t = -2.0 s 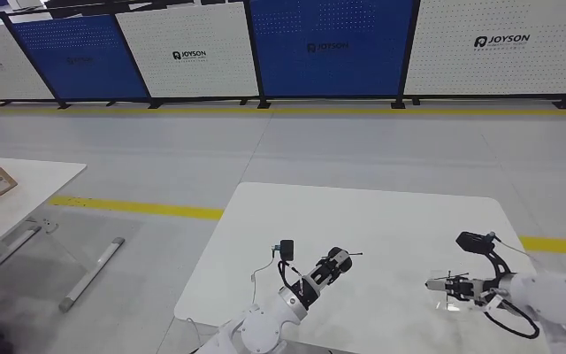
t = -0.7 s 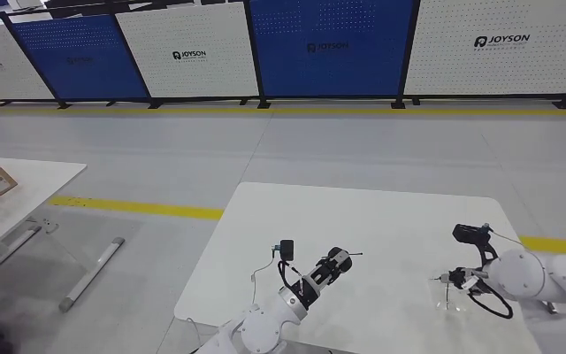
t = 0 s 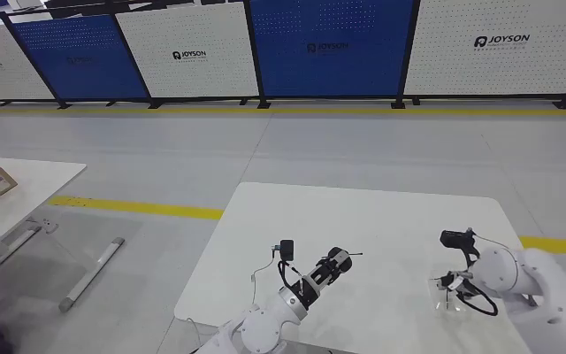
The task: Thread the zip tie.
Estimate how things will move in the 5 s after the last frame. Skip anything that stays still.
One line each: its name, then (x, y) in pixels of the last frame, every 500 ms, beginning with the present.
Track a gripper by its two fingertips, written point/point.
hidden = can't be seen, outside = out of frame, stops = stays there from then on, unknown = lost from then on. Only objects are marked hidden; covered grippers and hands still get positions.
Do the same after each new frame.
black zip tie: (447, 290) (447, 290) (447, 290) (447, 289) (449, 288) (454, 288) (457, 285) (456, 284) (454, 281) (454, 278) (455, 275)
robot's right gripper: (436, 286)/(459, 290) (435, 289)/(455, 292) (438, 289)/(454, 291) (437, 289)/(448, 291) (445, 289)/(445, 289) (452, 288)/(453, 288) (454, 286)/(455, 286) (453, 271)/(454, 271) (449, 275)/(450, 276) (447, 268)/(448, 268) (451, 268)/(451, 269)

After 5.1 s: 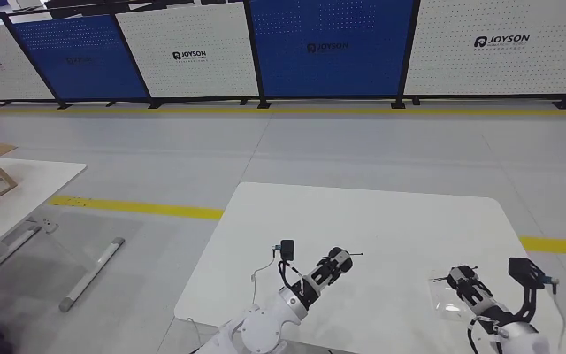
black zip tie: (343, 256) (355, 263) (356, 264) (356, 264) (356, 264) (358, 264) (364, 271) (365, 273) (367, 276) (368, 277) (373, 283)
black zip tie: (455, 274) (458, 272) (464, 271) (470, 273) (462, 278) (451, 286) (447, 289) (437, 285) (432, 283) stops
robot's left gripper: (349, 250)/(349, 250) (364, 259)/(364, 259) (364, 259)/(364, 259) (364, 259)/(364, 259) (364, 259)/(364, 259) (364, 259)/(364, 259) (373, 269)/(373, 269) (373, 269)/(373, 269) (373, 270)/(374, 270) (374, 272)/(374, 272) (382, 282)/(382, 282)
robot's right gripper: (451, 268)/(451, 269) (451, 268)/(452, 268) (461, 264)/(461, 265) (462, 265)/(462, 265) (453, 271)/(453, 271) (442, 280)/(442, 280) (442, 280)/(442, 280) (433, 278)/(433, 278) (427, 274)/(427, 274) stops

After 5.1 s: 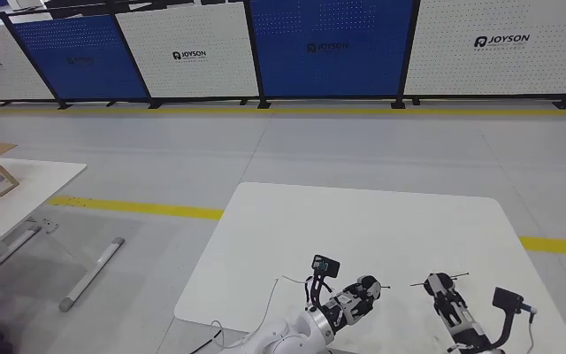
black zip tie: (434, 281) (428, 290) (422, 293) (416, 289) (413, 285) stops
robot's right gripper: (429, 274)/(429, 274) (420, 287)/(420, 287) (417, 280)/(417, 280) (413, 277)/(413, 277) (410, 276)/(410, 276) (409, 277)/(409, 277) (408, 276)/(408, 276) (412, 276)/(412, 276) (408, 276)/(409, 276) (412, 277)/(412, 277) (407, 277)/(407, 277)

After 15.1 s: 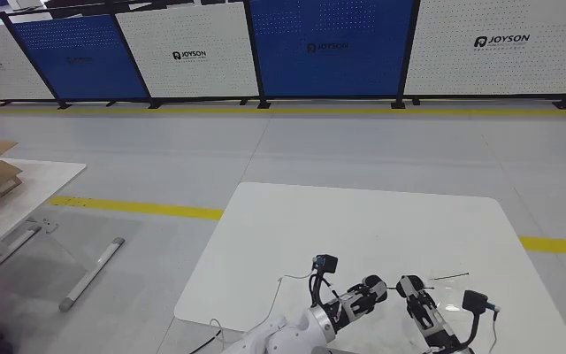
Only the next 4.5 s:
black zip tie: (376, 287) (375, 285) (374, 283) (373, 281) (373, 280) (373, 279) (372, 281) (371, 282) (363, 273) (359, 268)
black zip tie: (410, 289) (408, 286) (405, 283) (404, 281) (405, 281) (406, 282) (404, 282) (402, 283) (390, 271) (382, 264)
robot's left gripper: (387, 282)/(388, 282) (386, 280)/(386, 280) (385, 279)/(385, 279) (381, 275)/(381, 275) (382, 275)/(382, 275) (381, 277)/(386, 277) (382, 278)/(386, 278) (384, 279)/(385, 279) (376, 266)/(376, 266) (374, 263)/(374, 263)
robot's right gripper: (401, 276)/(401, 276) (400, 276)/(400, 276) (394, 277)/(403, 278) (397, 277)/(402, 277) (401, 276)/(401, 276) (401, 276)/(401, 276) (399, 277)/(399, 277) (398, 278)/(398, 278) (397, 279)/(409, 280) (405, 278)/(419, 280)

